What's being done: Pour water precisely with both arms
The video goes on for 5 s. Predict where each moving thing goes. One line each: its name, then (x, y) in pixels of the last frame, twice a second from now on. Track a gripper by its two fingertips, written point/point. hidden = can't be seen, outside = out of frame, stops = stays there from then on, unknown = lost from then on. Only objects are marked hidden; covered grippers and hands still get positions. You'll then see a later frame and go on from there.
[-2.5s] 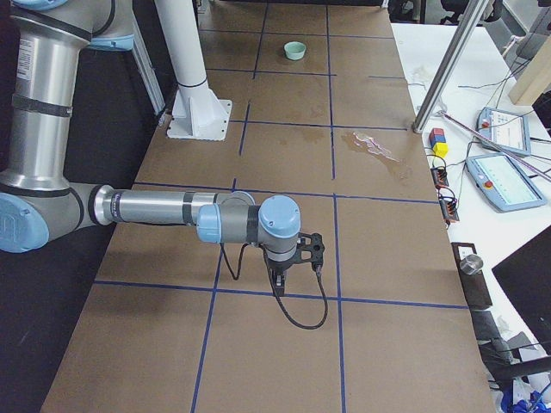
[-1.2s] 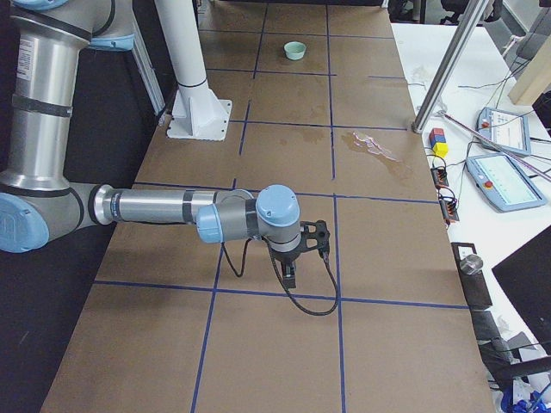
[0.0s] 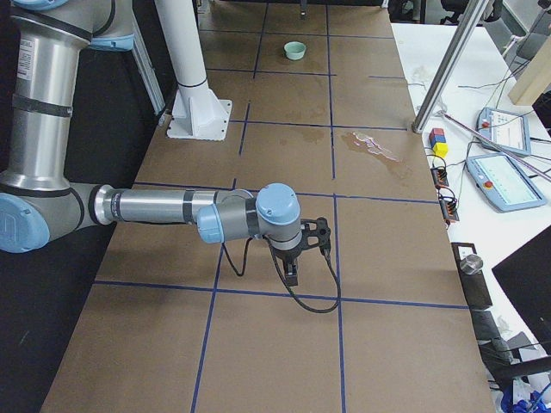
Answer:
pale green bowl: (294, 51) (294, 51) (294, 51) (296, 51) (302, 52) (307, 52) (306, 78) (304, 103) (301, 116) (298, 120) (298, 120)
robot's left gripper: (303, 17)/(303, 23) (298, 37)/(299, 42) (294, 46)/(295, 52) (294, 51)/(294, 53) (296, 52)/(296, 52) (307, 54)/(307, 55) (305, 80)/(305, 81) (303, 109)/(303, 110) (298, 118)/(298, 119) (299, 114)/(300, 119) (301, 93)/(304, 101)

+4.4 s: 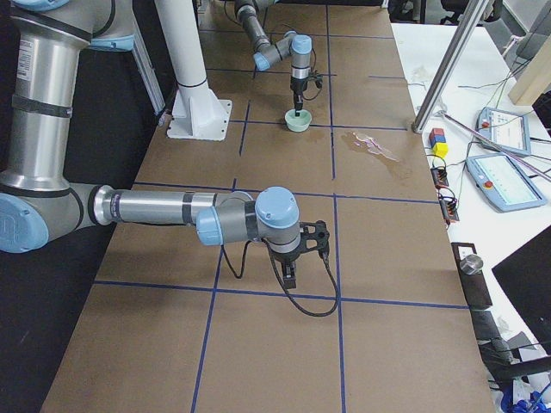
robot's left gripper: (298, 117)/(298, 120) (302, 100)/(304, 108) (301, 75)/(302, 84) (306, 60)/(305, 69) stops
robot's right gripper: (290, 252)/(292, 282) (291, 250)/(294, 280) (293, 243)/(298, 273) (297, 217)/(302, 244) (292, 200)/(296, 226) (281, 198)/(283, 224) (273, 204)/(275, 227) (272, 214)/(274, 236) (273, 221)/(274, 242) (278, 224)/(280, 245) (281, 227)/(282, 247)

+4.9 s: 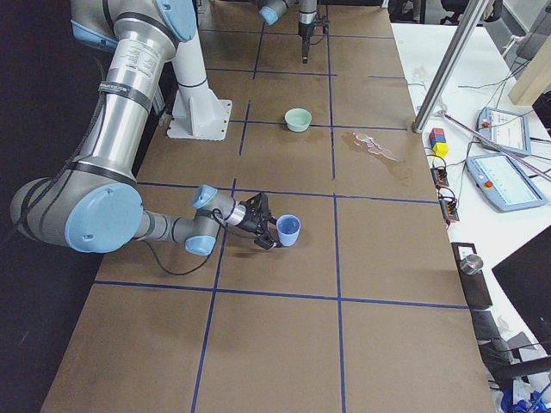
light blue cup: (288, 231) (288, 231) (289, 231) (289, 231) (291, 228) (294, 225) (296, 218) (301, 196) (310, 167) (315, 142) (317, 125)
robot's right gripper: (280, 226)/(282, 246) (282, 227)/(284, 248) (287, 227)/(288, 248) (291, 224)/(293, 245) (293, 223)/(295, 243) (296, 224)/(297, 242) (299, 214)/(301, 231) (302, 186)/(307, 201) (310, 163)/(316, 174) (319, 140)/(325, 149) (316, 120)/(322, 125)

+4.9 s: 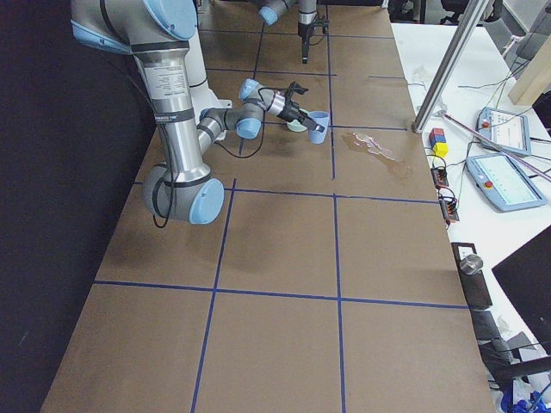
light blue cup: (318, 127) (314, 122) (311, 117) (308, 113) (308, 113) (307, 113) stops
robot's right gripper: (319, 126)/(324, 132) (310, 111)/(315, 111) (309, 113)/(314, 110) (309, 117)/(314, 112) (308, 117)/(313, 111) (308, 117)/(313, 110) (308, 116)/(313, 108) stops

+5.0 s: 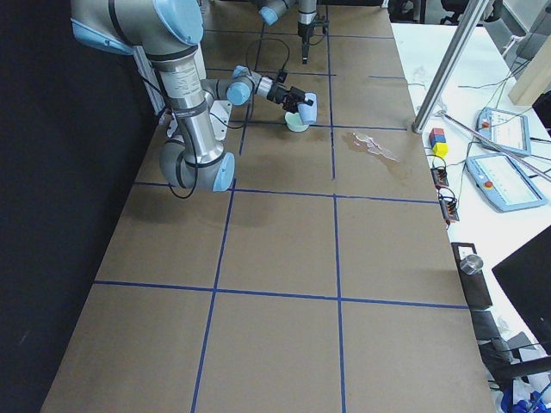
light blue cup: (307, 108) (308, 106) (308, 104) (309, 100) (311, 106) (314, 116) (316, 133) (313, 158) (309, 181) (307, 200) (305, 215)
robot's right gripper: (308, 113)/(314, 105) (308, 112)/(314, 104) (309, 107)/(314, 100) (310, 101)/(315, 98) (311, 104)/(316, 106) (315, 112)/(320, 116) (319, 129)/(322, 137) (315, 155)/(318, 165) (313, 175)/(316, 188) (310, 199)/(313, 213) (307, 211)/(311, 227)

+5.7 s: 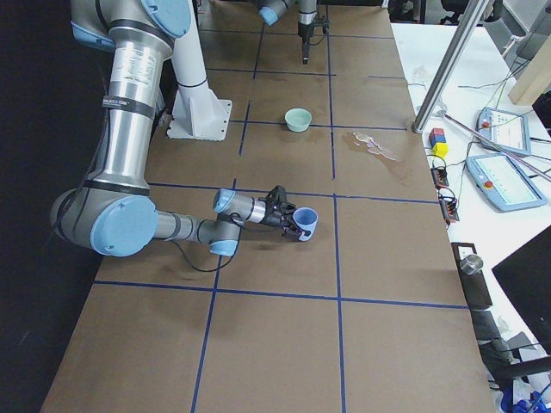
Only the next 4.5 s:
robot's right gripper: (307, 218)/(311, 234) (308, 216)/(311, 232) (307, 215)/(311, 231) (307, 215)/(311, 231) (306, 213)/(310, 231) (305, 215)/(309, 235) (302, 216)/(307, 237) (294, 219)/(299, 240) (281, 229)/(287, 252) (276, 242)/(282, 266)

